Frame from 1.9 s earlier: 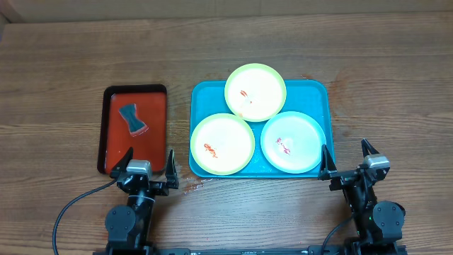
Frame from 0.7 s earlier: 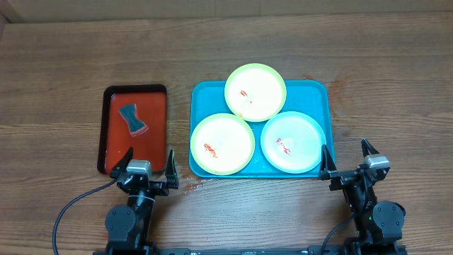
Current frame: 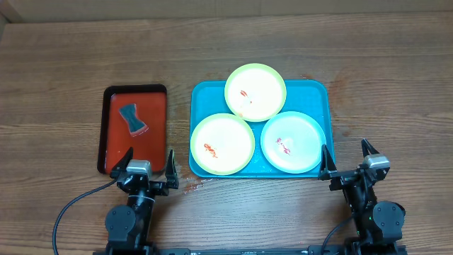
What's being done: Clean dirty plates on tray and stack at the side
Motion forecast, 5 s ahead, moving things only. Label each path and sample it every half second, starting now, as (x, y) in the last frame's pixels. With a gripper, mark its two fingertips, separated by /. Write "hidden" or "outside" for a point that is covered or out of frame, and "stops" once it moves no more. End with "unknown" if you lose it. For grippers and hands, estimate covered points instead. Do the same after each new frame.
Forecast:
robot's left gripper: (133, 148)/(171, 151) (133, 148)/(171, 151) (133, 148)/(171, 151) (133, 148)/(171, 151) (133, 148)/(171, 151) (133, 148)/(171, 151) (133, 148)/(171, 151) (131, 141)/(171, 146) (102, 126)/(148, 126) (104, 106)/(142, 98) (105, 136)/(133, 115)

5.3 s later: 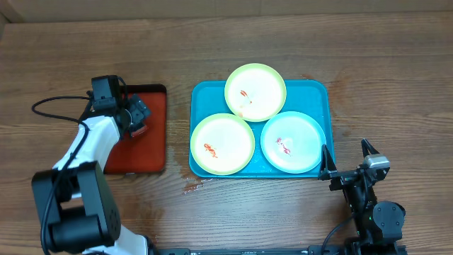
green and pink sponge: (133, 120) (134, 121) (135, 125) (136, 130) (173, 108) (221, 142) stops
robot's left gripper: (117, 127)/(141, 109) (132, 123)/(135, 120) (122, 106)/(122, 106) (136, 132)/(136, 132) (174, 108)/(174, 107) (224, 138)/(225, 138) (211, 122)/(241, 130) (168, 75)/(204, 75) (164, 80)/(200, 78) (164, 84)/(200, 82) (166, 89)/(197, 88)
robot's right gripper: (324, 145)/(361, 140) (324, 145)/(361, 140) (324, 145)/(361, 140) (324, 145)/(361, 140) (324, 145)/(361, 140) (324, 145)/(361, 140) (326, 144)/(364, 140) (330, 146)/(375, 125) (287, 82)/(311, 70) (240, 104)/(265, 101) (240, 119)/(258, 114)

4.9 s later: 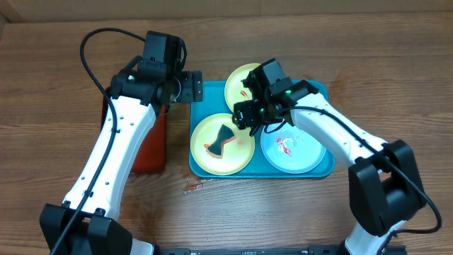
green and pink sponge: (221, 141) (221, 141) (221, 141) (221, 141) (221, 141) (221, 141) (221, 141) (221, 141) (221, 143) (216, 144) (207, 133)
robot's left gripper: (165, 88)/(197, 87) (180, 94)/(205, 94) (187, 102)/(211, 103) (187, 101)/(212, 103) (190, 102)/(209, 104) (213, 125)/(228, 129) (214, 131)/(228, 135) (212, 141)/(225, 145) (220, 146)/(220, 146) (206, 144)/(206, 144) (217, 141)/(217, 142)
robot's right gripper: (236, 120)/(258, 116) (243, 123)/(258, 119) (245, 127)/(257, 124) (248, 134)/(261, 130) (241, 139)/(252, 135) (251, 136)/(252, 136) stops

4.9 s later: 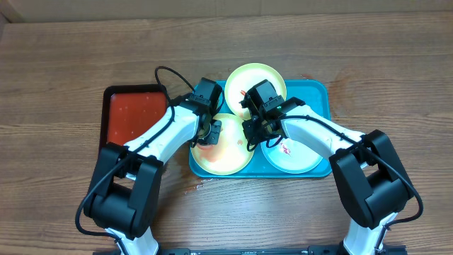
green and pink sponge: (208, 135) (204, 122) (200, 108) (196, 95) (147, 91) (142, 94) stops
yellow plate: (222, 144) (225, 140) (227, 137) (229, 133) (231, 96) (225, 95) (228, 94) (287, 82) (360, 86) (362, 92) (362, 92)
robot's left gripper: (209, 138)/(209, 138) (225, 154)/(226, 155) (199, 141)/(199, 141) (192, 96)/(192, 96) (145, 96)/(145, 96) (139, 98)/(139, 98) stops
robot's right gripper: (252, 136)/(252, 136) (252, 136)/(252, 136) (252, 135)/(252, 135) (258, 119)/(258, 119) (246, 79)/(246, 79) (235, 85)/(235, 85) (238, 84)/(238, 84) (355, 64)/(355, 64) (387, 101)/(387, 101) (380, 94)/(389, 99) (290, 53)/(306, 46)

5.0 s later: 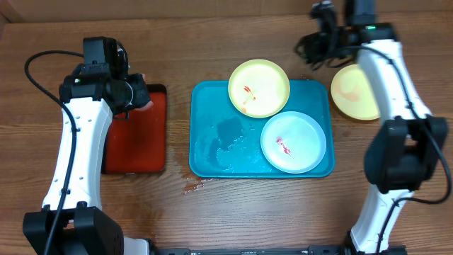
green and pink sponge: (143, 93) (143, 92) (145, 90) (179, 90) (214, 94) (225, 106) (230, 110) (238, 100) (231, 107) (195, 76) (169, 73)
yellow plate: (259, 89) (259, 89) (256, 94) (246, 101) (235, 113) (236, 112) (236, 111) (235, 111) (236, 110) (239, 107) (238, 88)
robot's left gripper: (139, 96)/(139, 96) (139, 96)/(139, 96) (142, 94)/(143, 94) (180, 92)/(180, 92) (212, 97)/(213, 97) (229, 108)/(230, 108) (221, 112)/(221, 112) (235, 96)/(235, 96) (227, 109)/(227, 109) (188, 77)/(188, 77) (159, 73)/(159, 73)
robot's right gripper: (290, 53)/(306, 46) (275, 81)/(287, 73) (279, 80)/(279, 80) (272, 93)/(272, 93) (264, 107)/(264, 107) (264, 105)/(264, 105) (264, 105)/(264, 105) (264, 105)/(264, 105) (264, 105)/(264, 105) (267, 102)/(267, 102) (259, 62)/(259, 62)

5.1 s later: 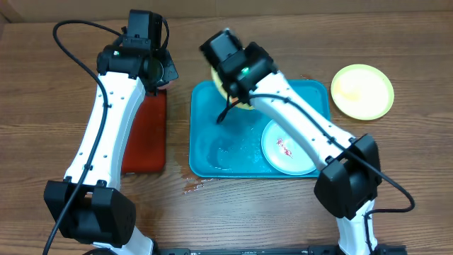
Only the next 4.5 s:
green and pink sponge: (164, 74) (164, 74) (164, 74) (164, 74) (164, 74) (165, 73) (165, 73) (169, 73) (188, 78) (208, 82)
yellow plate: (237, 84) (272, 73) (307, 62) (333, 72) (356, 86) (361, 89) stops
light blue plate: (294, 144) (294, 144) (294, 144) (294, 144) (294, 144) (294, 144) (294, 144) (291, 143) (276, 136) (261, 130)
robot's left gripper: (159, 75)/(159, 75) (159, 75)/(159, 75) (159, 75)/(159, 75) (159, 75)/(159, 74) (159, 74)/(159, 74) (159, 74)/(159, 74) (161, 73)/(161, 73) (161, 72)/(161, 72) (168, 71)/(168, 71) (195, 80)/(196, 80)
robot's right gripper: (261, 58)/(261, 58) (264, 53)/(264, 53) (323, 59)/(323, 59) (420, 89)/(420, 89) (389, 98)/(399, 106) (320, 96)/(339, 93) (305, 119)/(323, 111) (306, 127)/(315, 123) (291, 121)/(296, 121) (284, 131)/(285, 131)

